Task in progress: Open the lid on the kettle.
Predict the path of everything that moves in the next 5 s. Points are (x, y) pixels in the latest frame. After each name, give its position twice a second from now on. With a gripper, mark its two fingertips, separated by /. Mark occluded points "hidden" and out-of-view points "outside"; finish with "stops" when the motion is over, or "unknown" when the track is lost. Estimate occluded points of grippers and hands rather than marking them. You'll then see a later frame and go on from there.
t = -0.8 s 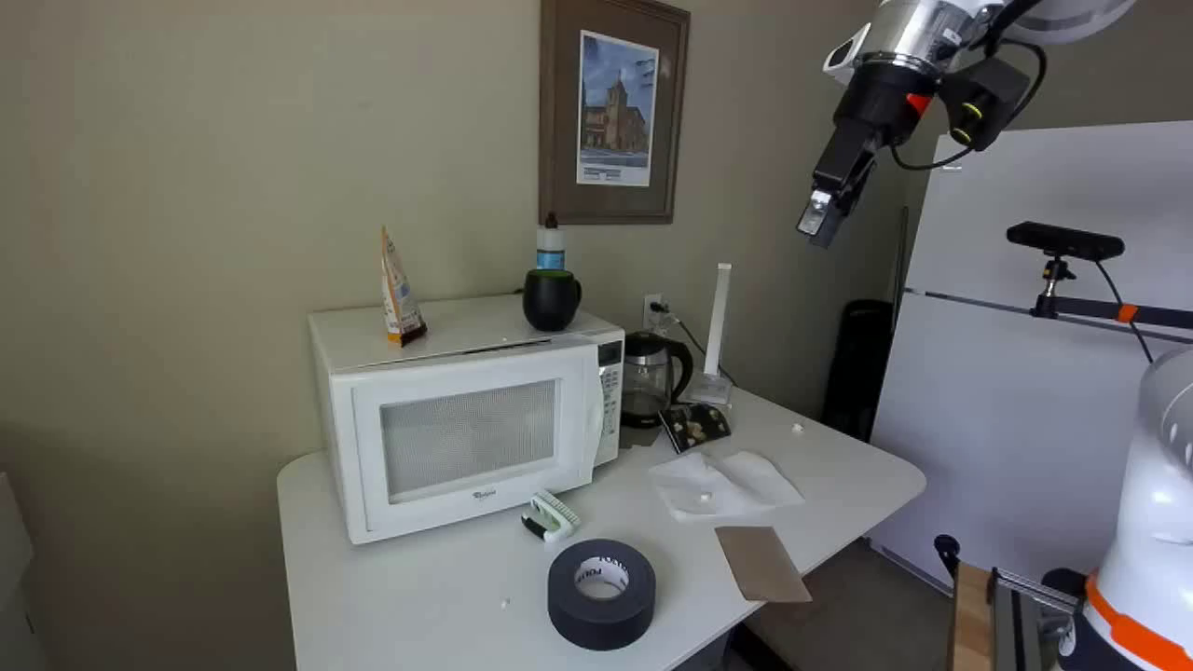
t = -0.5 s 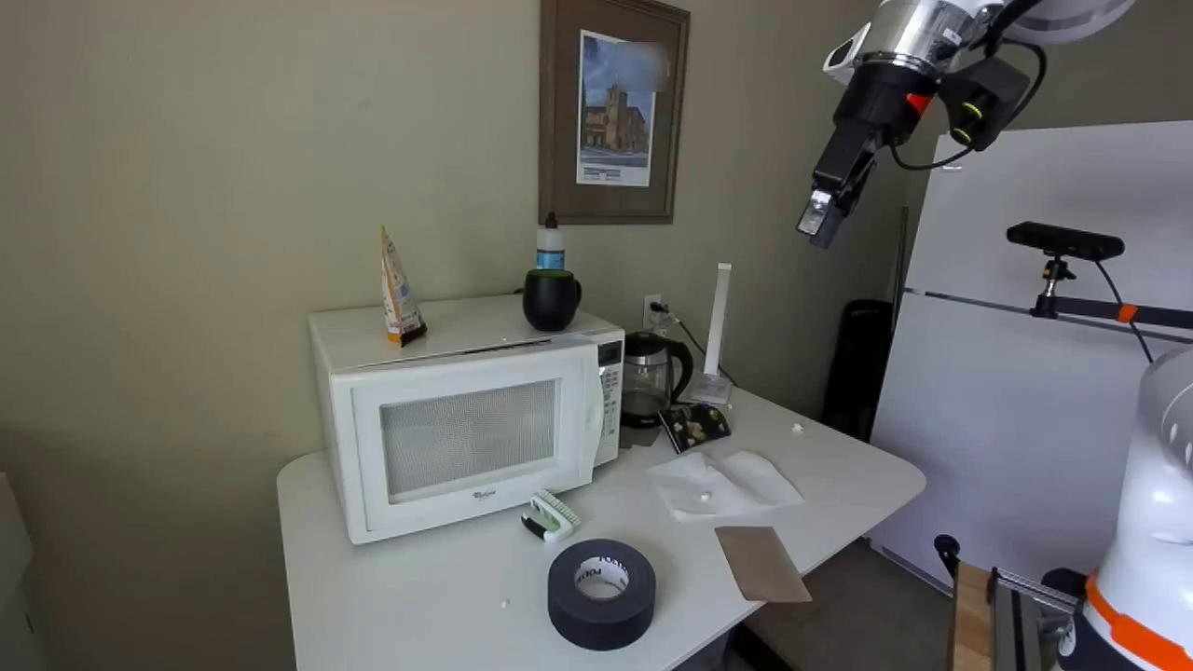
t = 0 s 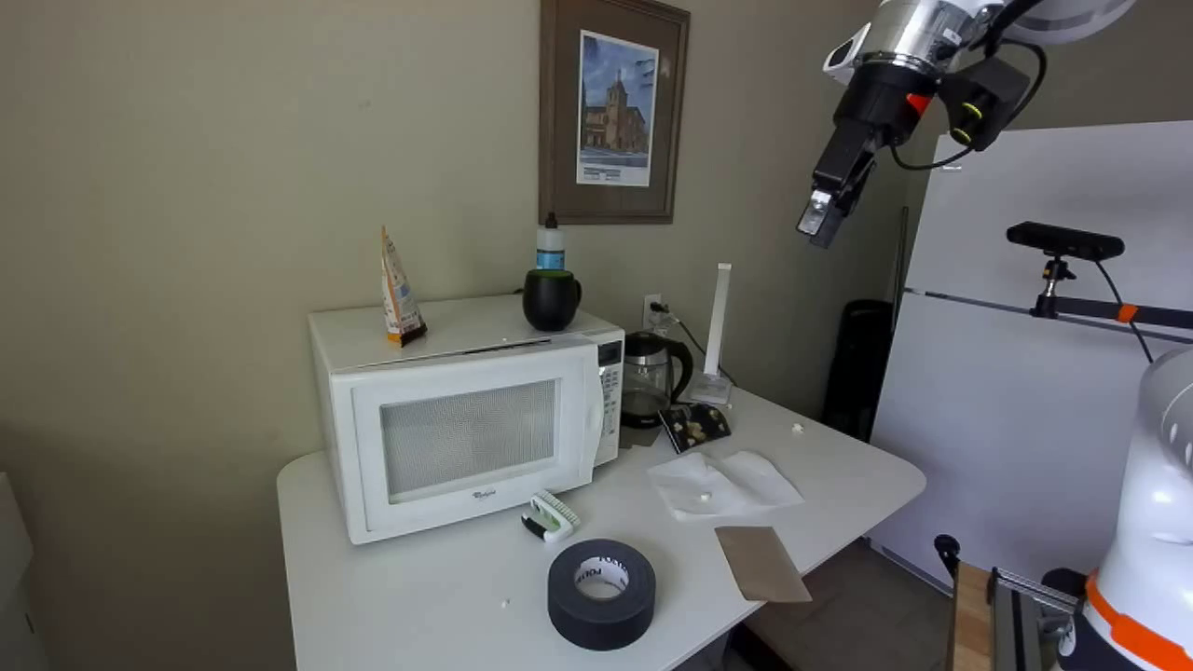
gripper: (816, 247)/(805, 238) (781, 225)/(764, 214) (736, 225)/(712, 217) (716, 232)/(691, 226) (716, 241)/(690, 237) (714, 239)/(688, 235) (695, 257)/(666, 257) (686, 283)/(664, 282) (661, 303)/(655, 302) (653, 317)/(653, 317) (651, 326)/(650, 326)

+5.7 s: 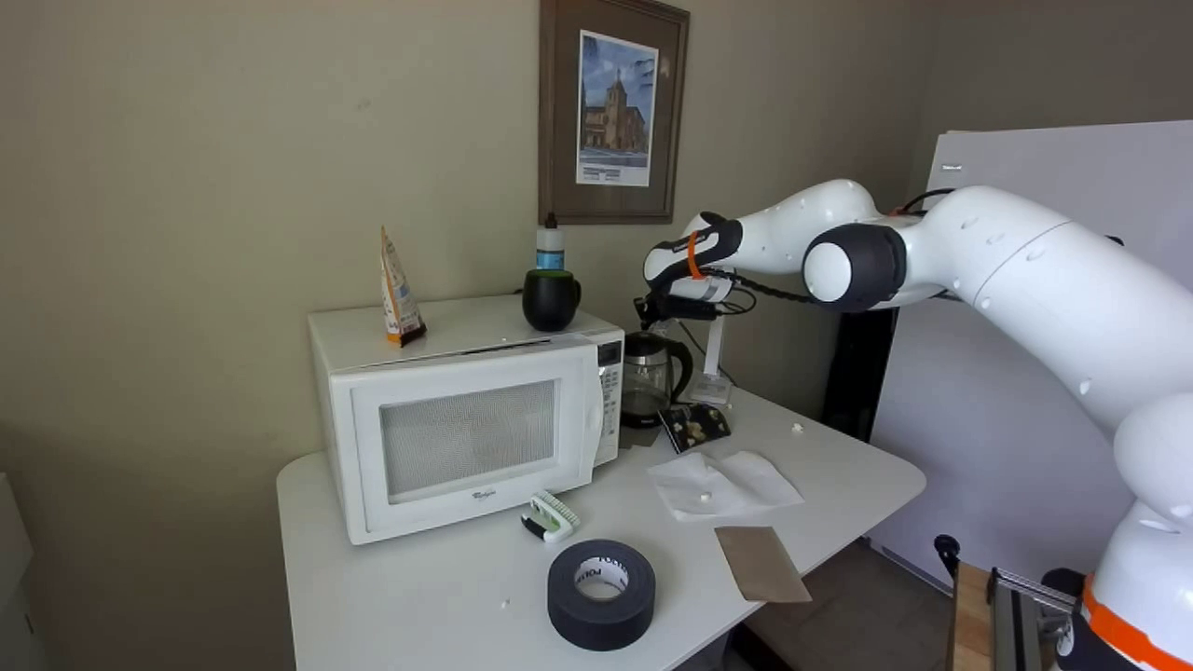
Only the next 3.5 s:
gripper: (644, 328)/(644, 328) (643, 331)/(643, 331) (647, 334)/(646, 334) (645, 326)/(645, 326) (663, 292)/(663, 292) (680, 302)/(676, 303) (703, 307)/(682, 311) (755, 277)/(736, 289)

